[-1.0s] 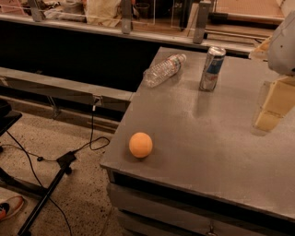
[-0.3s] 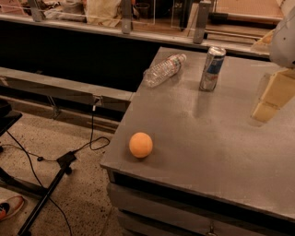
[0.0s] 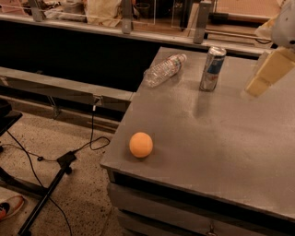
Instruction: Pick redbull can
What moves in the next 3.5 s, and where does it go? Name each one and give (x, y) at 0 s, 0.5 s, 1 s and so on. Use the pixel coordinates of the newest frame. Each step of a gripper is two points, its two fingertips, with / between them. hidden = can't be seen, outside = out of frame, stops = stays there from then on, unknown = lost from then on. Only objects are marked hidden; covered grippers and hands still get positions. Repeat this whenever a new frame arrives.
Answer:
Red Bull can: (212, 69) (212, 69) (212, 69) (212, 69) (212, 69) (212, 69) (212, 68) (211, 60)
robot gripper: (248, 96)/(256, 33) (231, 74)/(253, 22) (219, 67)/(245, 23) (209, 69)/(234, 30) (200, 70)/(224, 38) (202, 62)/(209, 50) (201, 61)/(207, 51) (201, 51)/(207, 40)

